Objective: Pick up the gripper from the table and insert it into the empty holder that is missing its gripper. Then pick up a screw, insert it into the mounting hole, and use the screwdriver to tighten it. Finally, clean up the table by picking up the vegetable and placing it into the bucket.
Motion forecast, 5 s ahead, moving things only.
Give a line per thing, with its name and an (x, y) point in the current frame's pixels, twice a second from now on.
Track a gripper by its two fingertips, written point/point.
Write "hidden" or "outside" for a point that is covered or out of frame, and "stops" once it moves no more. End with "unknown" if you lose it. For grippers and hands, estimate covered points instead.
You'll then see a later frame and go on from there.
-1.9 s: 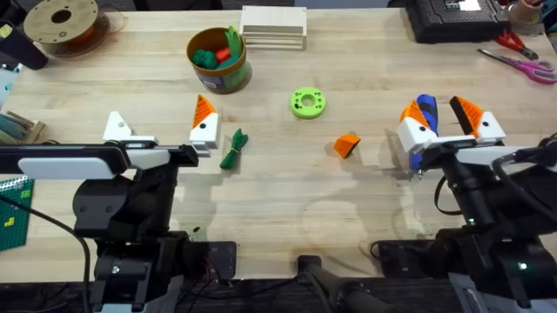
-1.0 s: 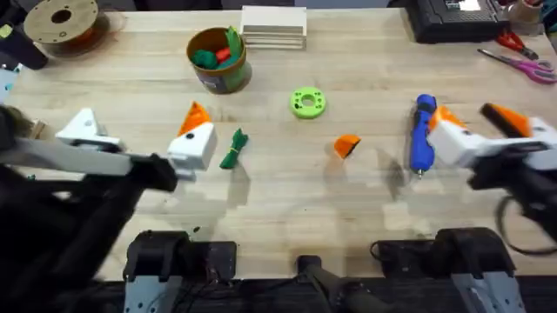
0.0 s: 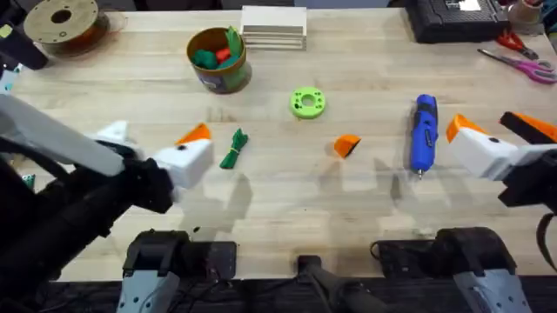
left gripper: (124, 122)/(205, 123) (112, 108)/(213, 114) (140, 67)/(243, 87) (190, 95)/(272, 129) (223, 114)/(290, 157) stops
right gripper: (458, 114)/(505, 115) (458, 114)/(505, 115) (458, 114)/(505, 115) (458, 114)/(505, 115) (458, 114)/(505, 115) (458, 114)/(505, 115) (450, 117)/(496, 116) (414, 130)/(450, 122) (377, 144)/(404, 128) (352, 153)/(374, 132) (341, 155)/(360, 136)

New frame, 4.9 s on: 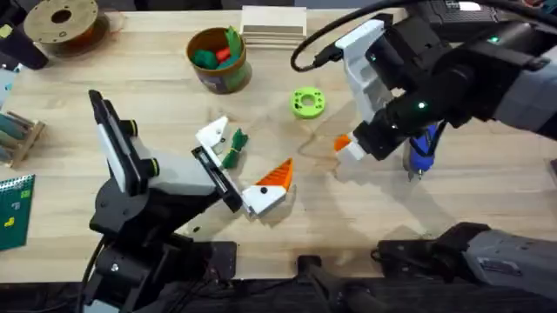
orange gripper finger with black pad: (346, 145) (346, 143) (349, 132) (342, 116) (293, 98) (252, 121) (238, 128) (235, 128) (232, 128) (229, 128) (227, 127)
left gripper: (225, 116)/(292, 157) (225, 116)/(292, 157) (225, 116)/(292, 157) (225, 116)/(292, 157) (225, 116)/(292, 157) (224, 116)/(290, 156) (220, 115)/(287, 152) (218, 115)/(286, 149) stops
right gripper: (341, 156)/(362, 136) (341, 150)/(351, 140) (346, 137)/(354, 129) (341, 119)/(347, 115) (294, 94)/(298, 99) (256, 115)/(261, 120) (244, 120)/(249, 127) (241, 119)/(246, 127) (236, 120)/(241, 128) (231, 121)/(236, 129) (227, 119)/(232, 128)

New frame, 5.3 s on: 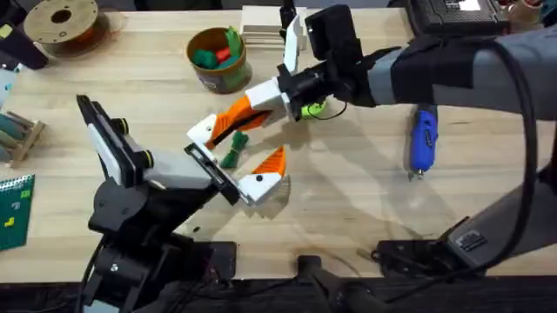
orange gripper finger with black pad: (225, 126) (223, 125) (223, 125) (228, 128) (234, 131) stops
left gripper: (215, 114)/(283, 145) (212, 114)/(280, 142) (212, 114)/(280, 142) (245, 117)/(286, 147) (257, 122)/(291, 156) stops
right gripper: (225, 117)/(230, 126) (221, 117)/(226, 126) (221, 117)/(226, 126) (221, 113)/(233, 124) (221, 106)/(239, 119) (250, 67)/(279, 74) (273, 84)/(298, 83) (282, 99)/(303, 93) (289, 109)/(306, 100) (291, 109)/(304, 102) (295, 107)/(301, 104)

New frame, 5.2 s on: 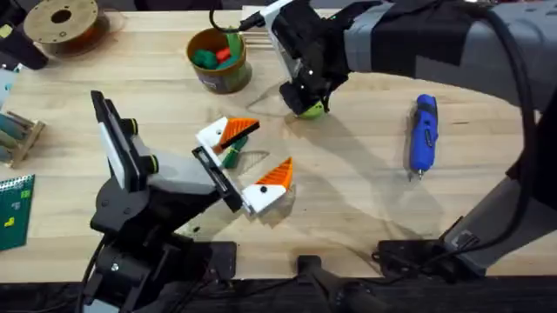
right gripper: (296, 107)/(300, 104) (299, 100)/(303, 97) (279, 89)/(284, 87) (253, 95)/(257, 92) (234, 113)/(238, 110) (215, 130)/(219, 128) stops

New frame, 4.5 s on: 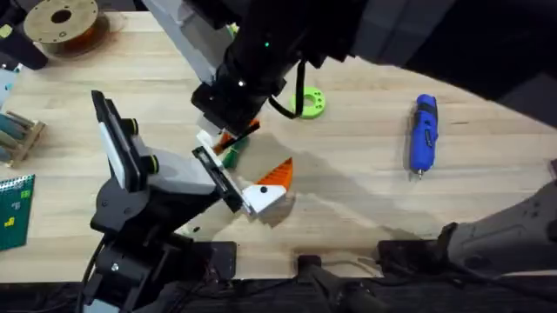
orange gripper finger with black pad: (235, 132) (235, 133) (235, 133) (235, 132) (235, 132) (244, 142) (252, 149) stops
small black screw: hidden hidden hidden hidden (218, 132) (227, 142) (233, 150) stops
left gripper: (259, 123)/(292, 157) (259, 124)/(292, 157) (259, 124)/(292, 156) (259, 124)/(292, 157) (259, 123)/(292, 157) (267, 133)/(282, 148) (274, 138)/(276, 141) stops
right gripper: (215, 132)/(219, 130) (216, 133)/(221, 131) (215, 135)/(223, 129) (212, 138)/(223, 117) (273, 124)/(295, 99) (318, 158)/(346, 126) (305, 159)/(336, 130) (369, 114)/(401, 96) (419, 101)/(463, 101) (427, 104)/(470, 110) (411, 114)/(446, 120)

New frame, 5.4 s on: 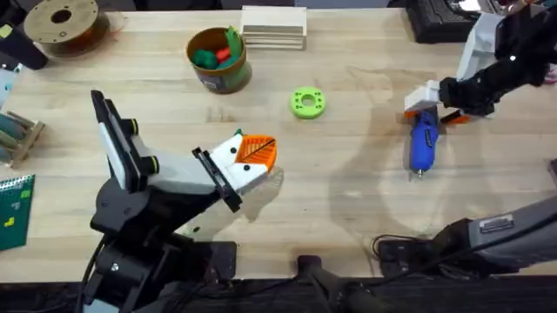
blue electric screwdriver: (424, 135) (420, 135) (450, 95) (489, 45) (395, 27) (308, 25) (257, 45) (229, 63) (223, 70) stops
right gripper: (406, 116)/(441, 122) (409, 117)/(431, 122) (449, 66)/(469, 73) (498, 3)/(519, 11) (397, 0)/(421, 2) (299, 0)/(325, 0) (237, 8)/(264, 0) (201, 22)/(228, 0) (193, 39)/(222, 1) (193, 42)/(220, 5) (193, 45)/(218, 9)

